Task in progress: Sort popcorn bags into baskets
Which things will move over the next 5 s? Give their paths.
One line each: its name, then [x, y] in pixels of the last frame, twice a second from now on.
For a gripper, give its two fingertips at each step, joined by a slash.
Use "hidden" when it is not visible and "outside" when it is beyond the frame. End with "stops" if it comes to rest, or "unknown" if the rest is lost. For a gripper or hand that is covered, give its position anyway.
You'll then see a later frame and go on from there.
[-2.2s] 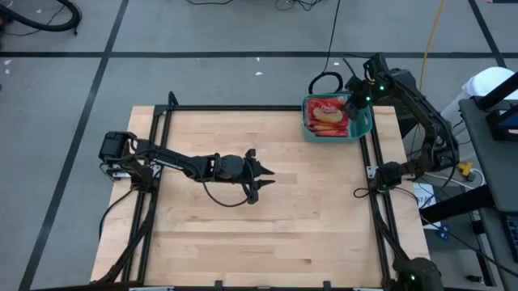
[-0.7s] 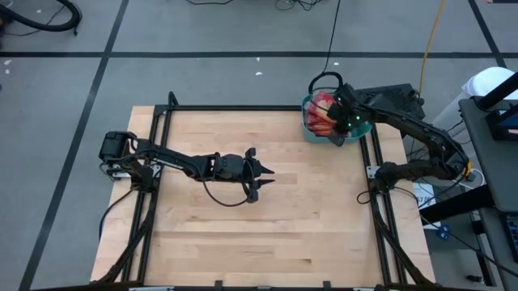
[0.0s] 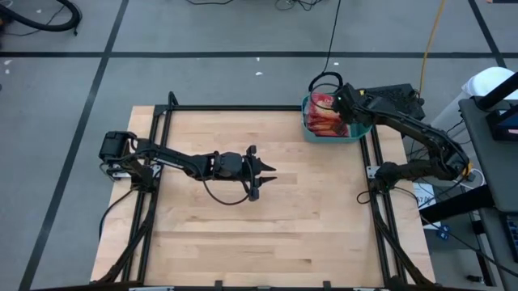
robot's left gripper: [276, 170]/[276, 177] [275, 162]/[276, 169] [265, 163]/[265, 163] [253, 172]/[253, 172] [242, 174]/[242, 174] [235, 172]/[235, 172] [229, 169]/[229, 170] [229, 173]/[229, 174] [228, 178]/[228, 178] [224, 177]/[224, 177] [216, 179]/[216, 179]
robot's right gripper: [345, 114]/[345, 114] [333, 123]/[333, 123] [310, 149]/[310, 149] [310, 168]/[310, 168] [314, 169]/[314, 169] [316, 172]/[316, 172] [317, 176]/[317, 176] [322, 178]/[322, 178] [326, 183]/[326, 183] [326, 180]/[326, 180] [327, 178]/[327, 178]

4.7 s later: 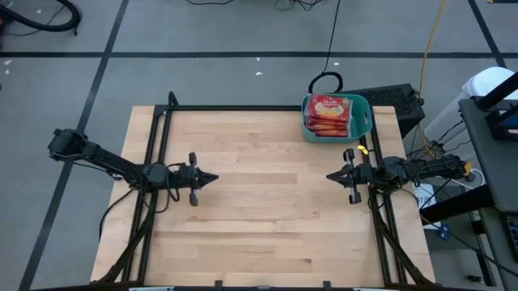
robot's left gripper: [219, 178]/[219, 178] [215, 180]/[215, 180] [211, 178]/[211, 178] [205, 176]/[205, 176] [203, 174]/[203, 174] [203, 174]/[203, 174] [203, 170]/[203, 171] stops

